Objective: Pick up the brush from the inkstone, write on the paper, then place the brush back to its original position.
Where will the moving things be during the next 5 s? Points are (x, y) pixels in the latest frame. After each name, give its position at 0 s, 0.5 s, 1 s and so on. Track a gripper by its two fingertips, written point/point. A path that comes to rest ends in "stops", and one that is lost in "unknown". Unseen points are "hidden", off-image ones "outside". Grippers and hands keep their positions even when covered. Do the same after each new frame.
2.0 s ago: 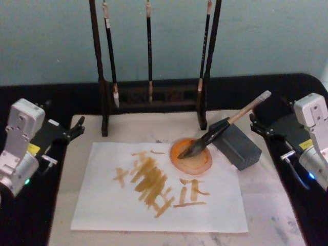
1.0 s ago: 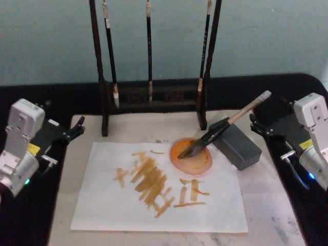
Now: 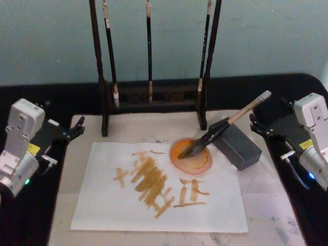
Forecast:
robot's right gripper: (251, 114)/(280, 97) (251, 114)/(280, 97) (251, 114)/(280, 97) (251, 114)/(281, 99) (250, 117)/(278, 110) (245, 114)/(268, 118) (241, 105)/(260, 116) (236, 101)/(253, 113) (230, 100)/(247, 112) (228, 100)/(245, 112) (229, 101)/(244, 111)

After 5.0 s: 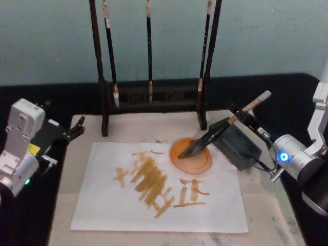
large calligraphy brush with pale handle: (223, 127) (223, 125) (222, 124) (222, 122) (218, 115) (205, 110) (192, 105) (176, 104) (168, 110) (166, 113) (166, 115)
robot's right gripper: (229, 101)/(244, 111) (234, 104)/(240, 108) (236, 106)/(239, 108) (236, 106)/(239, 108) (230, 93)/(234, 95) (214, 83)/(219, 82) (190, 85)/(195, 82) (171, 88)/(176, 84) (163, 96)/(168, 92) (161, 98)/(166, 94) (162, 99)/(166, 94)

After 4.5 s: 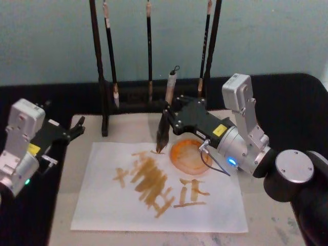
large calligraphy brush with pale handle: (166, 113) (166, 115) (166, 116) (166, 119) (165, 125) (169, 122) (186, 109) (214, 101) (224, 108) (224, 114) (223, 118)
robot's right gripper: (161, 98)/(166, 94) (162, 99)/(166, 94) (161, 101)/(166, 97) (160, 105)/(165, 101) (159, 112)/(164, 108) (159, 115)/(163, 110) (181, 92)/(186, 87) (222, 82)/(227, 80) (236, 90)/(239, 90) (236, 95)/(239, 96) (237, 99)/(239, 101)

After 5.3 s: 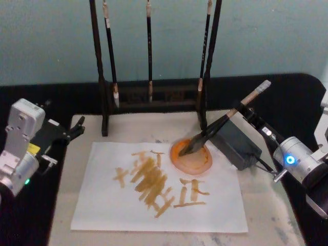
robot's right gripper: (237, 101)/(240, 103) (238, 103)/(240, 105) (238, 104)/(240, 106) (235, 102)/(241, 106) (232, 99)/(243, 109) (233, 99)/(246, 111) (245, 111)/(261, 121) (236, 119)/(264, 116) (222, 127)/(254, 116) (222, 132)/(253, 119) (222, 132)/(253, 119)

